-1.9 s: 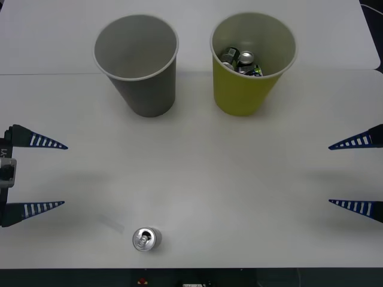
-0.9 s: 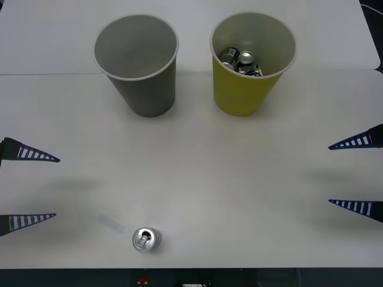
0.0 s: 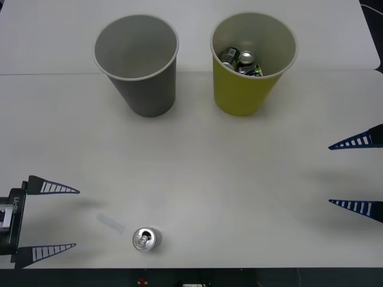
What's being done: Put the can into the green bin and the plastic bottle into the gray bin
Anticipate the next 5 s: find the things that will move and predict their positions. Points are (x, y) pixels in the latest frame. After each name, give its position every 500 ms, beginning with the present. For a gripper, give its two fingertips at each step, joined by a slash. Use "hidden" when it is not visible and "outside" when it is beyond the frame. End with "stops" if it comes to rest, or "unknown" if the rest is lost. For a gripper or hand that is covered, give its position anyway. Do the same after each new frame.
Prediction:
black Pepsi can: (147, 239) (147, 239) (147, 239) (147, 239) (147, 238) (147, 235) (146, 226) (148, 213) (158, 192) (173, 168) (185, 138)
robot's left gripper: (73, 244)/(77, 196) (92, 250)/(93, 204) (119, 252)/(118, 207) (140, 261)/(139, 215) (155, 257)/(153, 217) (155, 239)/(155, 233) (156, 231)/(156, 228) (154, 217)/(154, 215) (168, 196)/(167, 193) (184, 168)/(183, 166) (197, 137)/(196, 136)

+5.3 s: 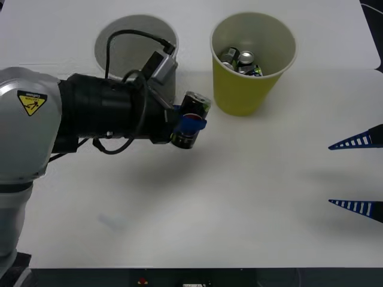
black Pepsi can: (191, 120) (205, 83) (218, 48) (236, 29) (254, 25) (255, 48) (253, 48) (251, 41) stops
robot's left gripper: (199, 119)/(198, 117) (217, 83)/(215, 82) (226, 45)/(224, 44) (243, 24)/(241, 23) (260, 18)/(258, 17) (264, 27)/(257, 21) (267, 39)/(238, 12) (245, 48)/(227, 12) (211, 82)/(203, 36) (171, 132)/(167, 82) (125, 170)/(126, 121)

